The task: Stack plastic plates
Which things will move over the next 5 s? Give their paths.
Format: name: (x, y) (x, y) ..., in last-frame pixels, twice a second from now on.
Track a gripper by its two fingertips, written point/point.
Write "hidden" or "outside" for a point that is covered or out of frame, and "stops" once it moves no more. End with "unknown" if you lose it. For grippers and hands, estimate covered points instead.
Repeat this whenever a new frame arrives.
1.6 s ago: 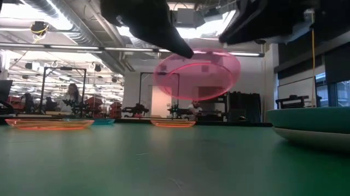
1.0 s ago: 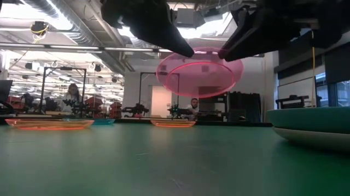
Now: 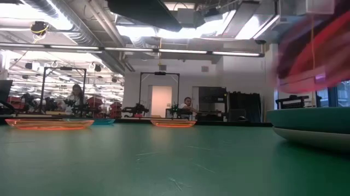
translucent orange plate: (50, 124) (50, 124) (50, 124) (50, 124) (50, 124) (50, 124) (52, 119) (63, 120) (105, 114) (140, 103) (158, 93)
robot's left gripper: (179, 29)/(176, 28) (179, 33)/(176, 33) (174, 43)/(171, 43) (121, 83)/(121, 85) (84, 109)/(86, 111) (86, 118)/(88, 120) (81, 127)/(84, 129) (80, 128)/(81, 129) (101, 114)/(101, 114) (149, 74)/(149, 74) (152, 60)/(152, 60)
robot's right gripper: outside outside outside (249, 38)/(240, 40) (238, 64)/(233, 64) (234, 60)/(229, 60) (234, 60)/(229, 60) (234, 60)/(229, 60) (235, 60)/(229, 60) (238, 44)/(226, 48) (230, 41)/(217, 44)

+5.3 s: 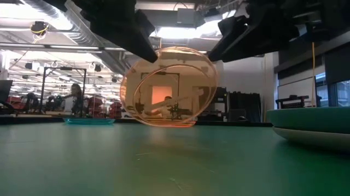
translucent orange plate: (169, 87) (172, 83) (174, 82) (187, 81) (207, 79) (285, 41) (329, 82) hidden hidden hidden hidden
robot's left gripper: (154, 59)/(154, 59) (154, 59)/(153, 59) (154, 59)/(154, 59) (158, 61)/(158, 61) (154, 54)/(150, 50) (149, 40)/(146, 36) (150, 41)/(147, 37) (153, 43)/(151, 40) (171, 81)/(172, 82) (163, 104)/(167, 105) (163, 125)/(165, 128)
robot's right gripper: (223, 59)/(211, 60) (209, 44)/(202, 45) (218, 67)/(210, 66) (215, 68)/(214, 68) (224, 68)/(224, 68) (327, 5)/(326, 6) outside outside (284, 55)/(267, 55) (276, 70)/(260, 69) (273, 66)/(258, 65)

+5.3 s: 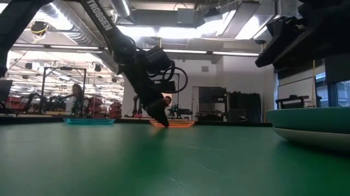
translucent orange plate: (172, 124) (168, 115) (191, 78) (199, 60) (202, 57) (207, 56) (290, 66) hidden hidden hidden hidden
robot's left gripper: (164, 128)/(165, 130) (171, 111)/(171, 112) (179, 63)/(179, 63) (176, 46)/(175, 46) (182, 40)/(182, 40) (189, 33)/(187, 31) (190, 31)/(186, 27) (190, 32)/(186, 29) (189, 34)/(186, 31) (161, 77)/(161, 80) (131, 103)/(133, 105)
robot's right gripper: (273, 66)/(258, 65) (272, 66)/(257, 64) (251, 23)/(239, 23) (247, 15)/(232, 19) (238, 43)/(233, 42) (234, 44)/(234, 44) (331, 13)/(331, 13) outside outside (268, 25)/(255, 25) (247, 46)/(237, 48)

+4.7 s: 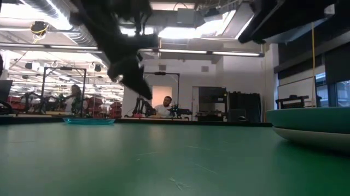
translucent teal plate: (89, 121) (89, 121) (89, 121) (89, 121) (116, 114) (161, 69) (192, 68) (201, 66) (204, 63) (223, 61) (268, 57)
robot's left gripper: (151, 95)/(151, 98) (116, 103)/(120, 106) (93, 120)/(97, 124) (93, 124)/(95, 125) (121, 111)/(121, 111) (148, 54)/(148, 54) (172, 65)/(172, 65) (186, 52)/(186, 52) (186, 51)/(186, 51) (188, 49)/(188, 50) (175, 59)/(171, 59)
robot's right gripper: (254, 38)/(243, 41) (245, 52)/(236, 53) (236, 65)/(228, 64) (236, 65)/(228, 64) (234, 65)/(227, 63) (227, 61)/(222, 58) (236, 54)/(229, 52) (243, 50)/(232, 50) (237, 53)/(236, 53) (237, 63)/(236, 63) (263, 41)/(263, 41)

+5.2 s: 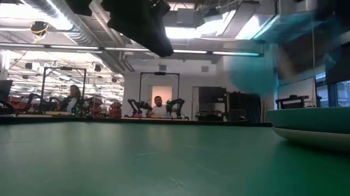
translucent teal plate: (285, 55) (335, 94) hidden hidden hidden hidden hidden hidden hidden hidden hidden
robot's left gripper: (170, 54)/(165, 55) (171, 54)/(166, 54) (171, 53)/(166, 54) (163, 77)/(158, 78) (138, 59)/(137, 57) (115, 61)/(114, 59) (101, 54)/(101, 54) (98, 47)/(97, 46) stops
robot's right gripper: (316, 20)/(316, 20) outside outside (342, 43)/(310, 48) (267, 44)/(259, 47) (259, 49)/(253, 52) (274, 37)/(274, 38) (293, 40)/(293, 40) (280, 51)/(280, 51) stops

